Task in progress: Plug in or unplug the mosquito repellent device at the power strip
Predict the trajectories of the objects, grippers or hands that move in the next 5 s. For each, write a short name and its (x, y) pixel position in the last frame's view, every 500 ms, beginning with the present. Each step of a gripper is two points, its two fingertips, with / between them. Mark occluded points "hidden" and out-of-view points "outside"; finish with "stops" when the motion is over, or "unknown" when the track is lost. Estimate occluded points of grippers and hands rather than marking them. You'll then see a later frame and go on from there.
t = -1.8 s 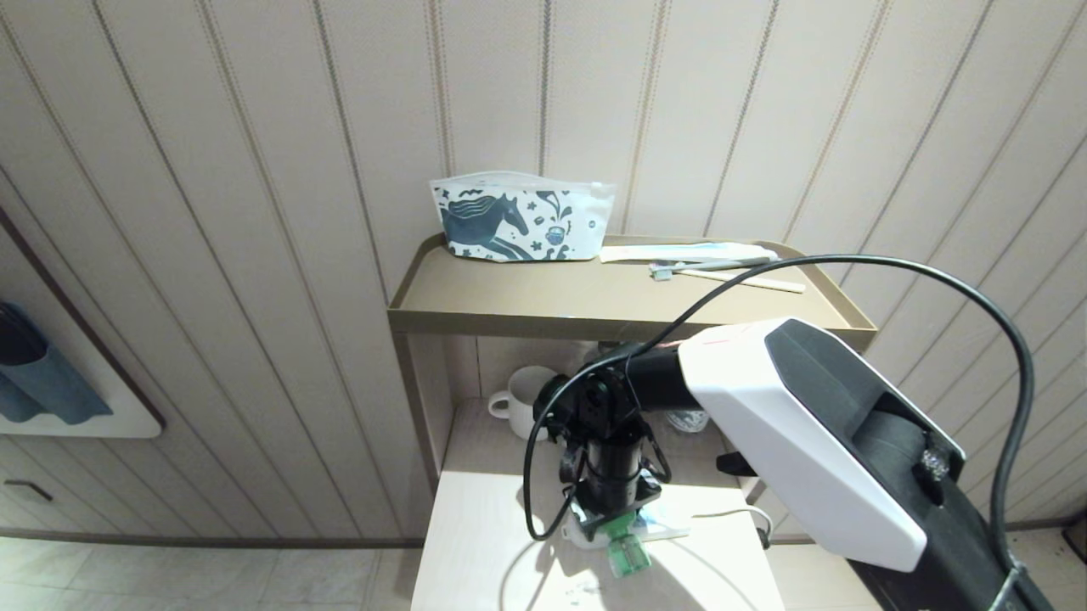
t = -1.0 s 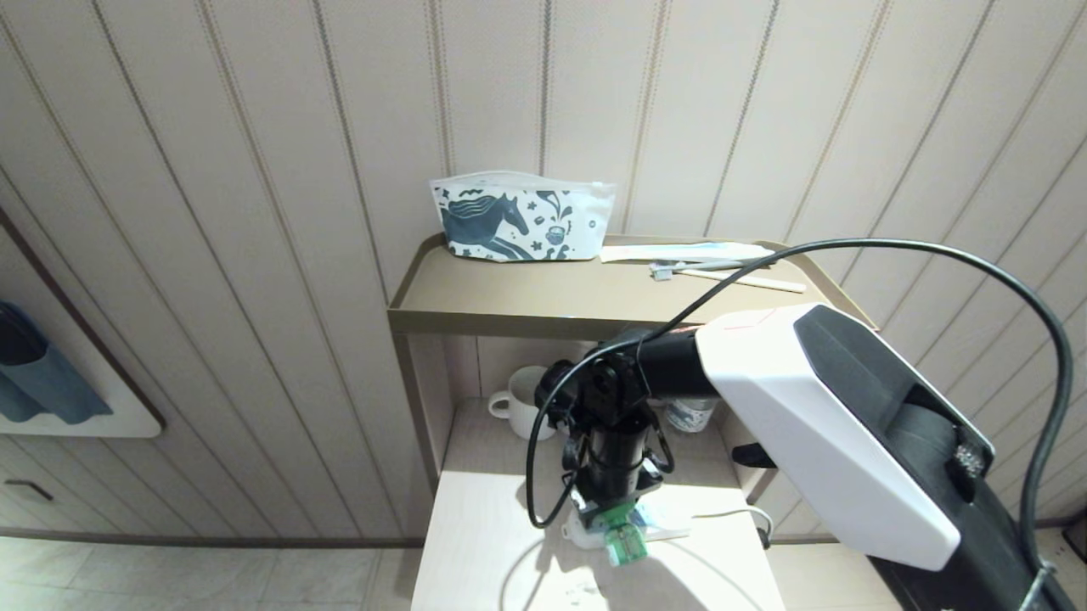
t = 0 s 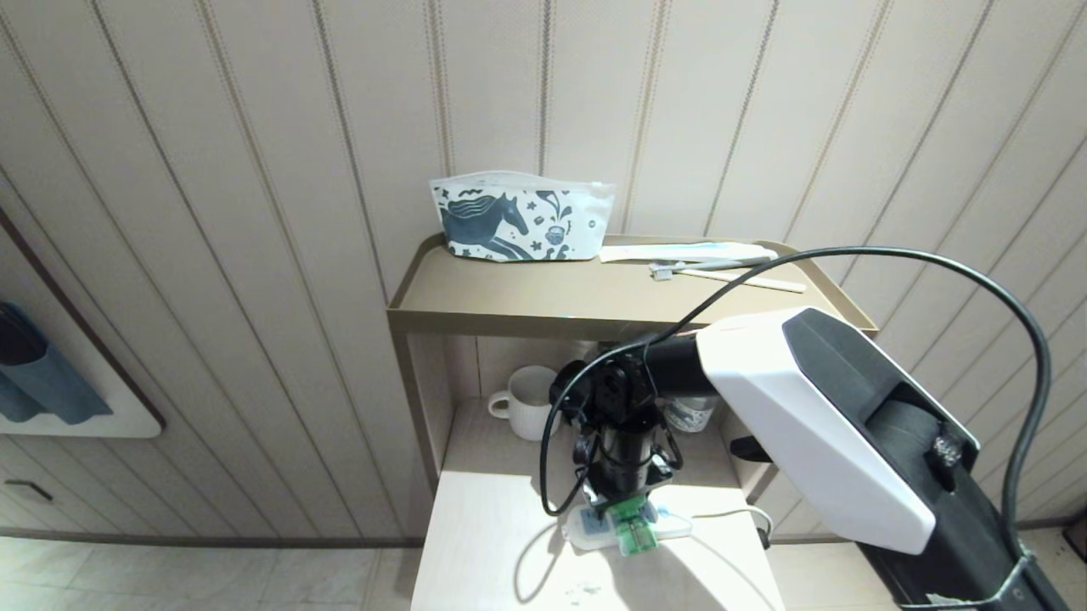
green mosquito repellent device: (630, 519) (636, 527) (644, 536) (650, 544) (639, 523) (656, 547) (689, 570) (685, 567) (673, 569) (660, 543) (654, 556)
robot's right gripper: (600, 518)/(636, 503) (607, 528)/(643, 512) (615, 541)/(651, 523) (620, 549)/(657, 530) (608, 522)/(646, 507) (622, 547)/(662, 529) (651, 567)/(695, 545) (642, 563)/(684, 542) (632, 593)/(674, 569) (618, 548)/(654, 523) (626, 579)/(659, 551)

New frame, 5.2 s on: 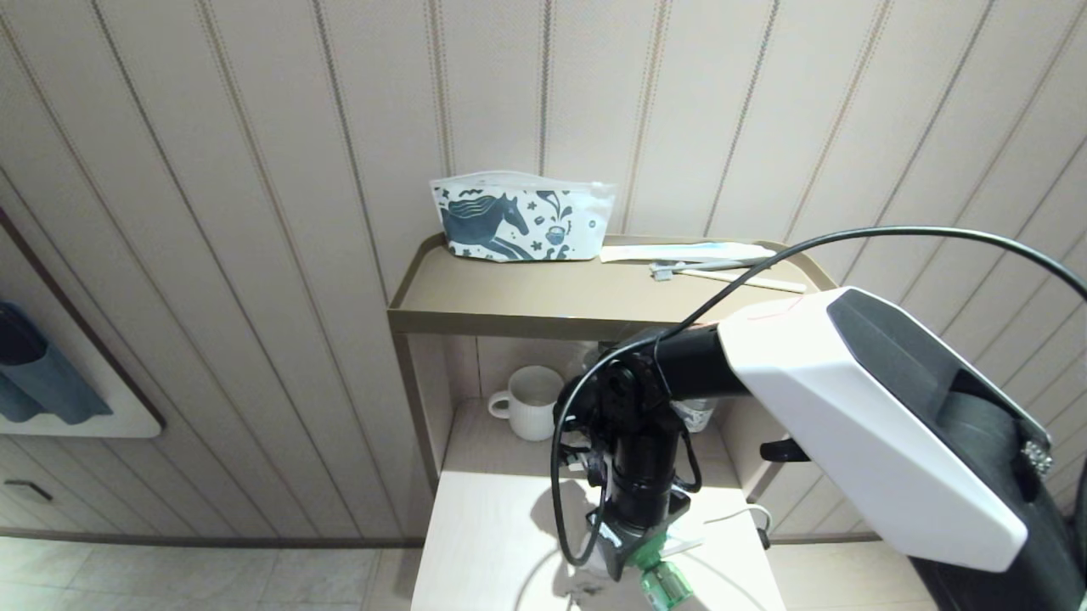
green mosquito repellent device: (652, 563) (654, 560) (656, 557) (672, 547) (675, 552) (666, 559) (655, 561) (645, 557) (635, 553) stops
robot's right gripper: (618, 581)/(651, 552) (619, 576)/(653, 548) (619, 572)/(654, 545) (634, 563)/(670, 536) (639, 556)/(676, 530) (622, 577)/(657, 550) (619, 568)/(653, 542) (612, 565)/(646, 539) (602, 562)/(635, 536) stops

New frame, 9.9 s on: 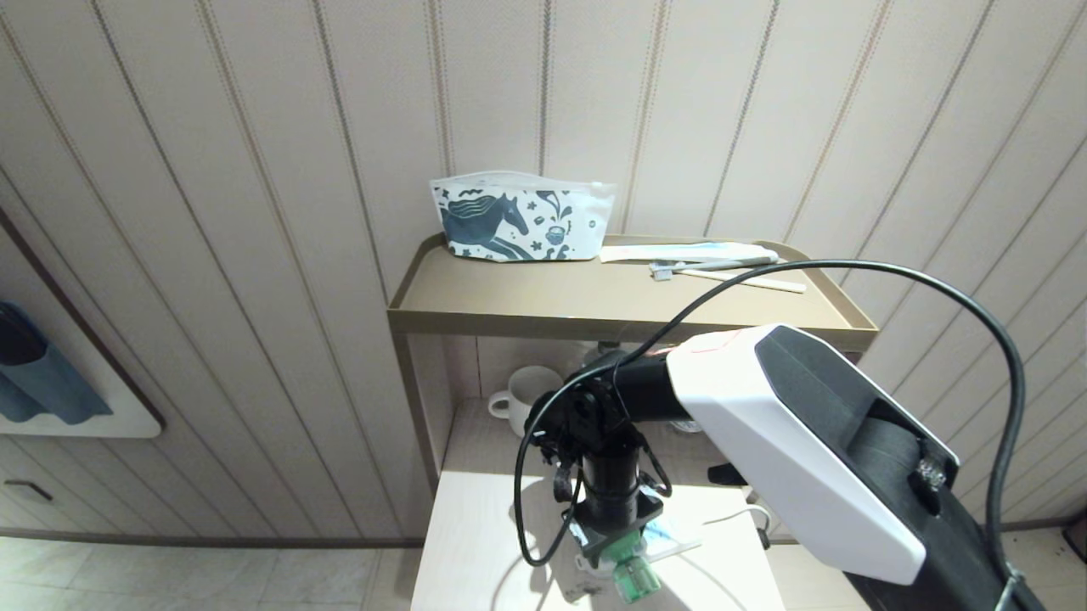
green mosquito repellent device: (625, 562) (625, 560) (628, 558) (627, 558) (630, 557) (634, 539) (645, 532) (660, 530) (661, 535) (654, 535) (652, 538)
robot's right gripper: (596, 567)/(632, 543) (596, 565)/(632, 541) (597, 564)/(633, 541) (597, 564)/(633, 541) (597, 562)/(633, 539) (596, 548)/(632, 527) (621, 535)/(655, 514) (627, 543)/(659, 520) (626, 550)/(656, 524) stops

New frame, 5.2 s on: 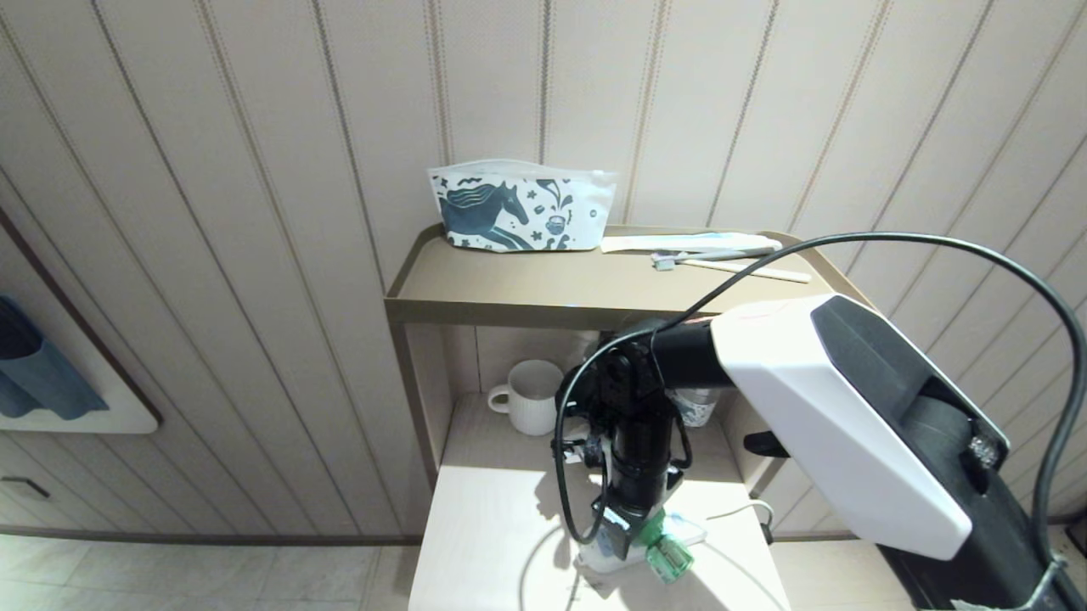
green mosquito repellent device: (652, 540) (652, 545) (647, 542) (642, 540) (639, 537) (636, 535) (634, 533) (634, 535) (634, 535) (631, 533) (619, 528)
white power strip: (642, 538) (642, 538) (643, 538) (644, 538) (642, 535) (640, 532) (638, 529) (637, 527) (636, 526) (633, 522) (623, 507)
robot's right gripper: (622, 559)/(648, 527) (621, 564)/(646, 531) (618, 570)/(643, 535) (612, 556)/(636, 522) (610, 556)/(634, 523) (608, 551)/(632, 518) stops

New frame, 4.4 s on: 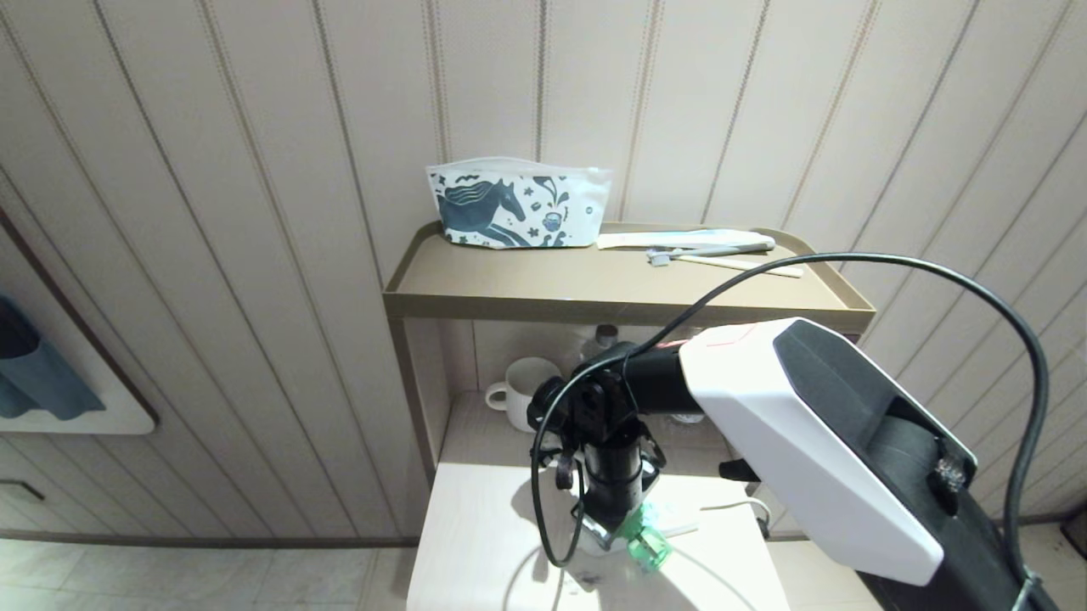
green mosquito repellent device: (634, 535) (621, 529) (609, 523) (598, 517) (594, 508) (587, 513) (579, 523) (535, 515) (504, 499) (500, 509) (498, 507)
white power strip: (635, 524) (625, 510) (614, 496) (605, 482) stops
robot's right gripper: (604, 549)/(628, 516) (603, 548)/(627, 515) (599, 547)/(624, 514) (576, 531)/(604, 502) (566, 515)/(597, 489) (567, 544)/(603, 521) (553, 542)/(588, 516) (508, 520)/(542, 492) (479, 502)/(513, 475) (475, 509)/(508, 483) (467, 510)/(515, 472)

